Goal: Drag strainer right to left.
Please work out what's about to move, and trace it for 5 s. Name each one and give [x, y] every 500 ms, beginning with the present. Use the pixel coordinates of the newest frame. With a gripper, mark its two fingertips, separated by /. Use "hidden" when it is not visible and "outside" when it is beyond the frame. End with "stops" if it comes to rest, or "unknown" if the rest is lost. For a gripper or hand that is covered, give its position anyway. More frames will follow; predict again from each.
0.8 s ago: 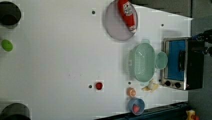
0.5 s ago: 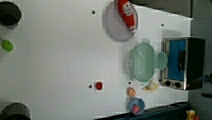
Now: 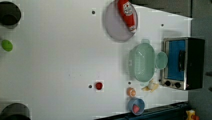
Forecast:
green oval strainer: [142, 63] [142, 63] [142, 63] [142, 63] [137, 63] [131, 62] [125, 62] [114, 62] [104, 62] [94, 63] [88, 63]
black robot gripper: [206, 74]/[209, 89] [174, 67]/[177, 81] [142, 60]/[145, 73] [135, 57]/[135, 72] [126, 59]/[127, 74] [120, 58]/[120, 72] [114, 56]/[113, 71] [103, 56]/[102, 72] [91, 56]/[90, 72] [80, 55]/[80, 72] [73, 56]/[73, 73]

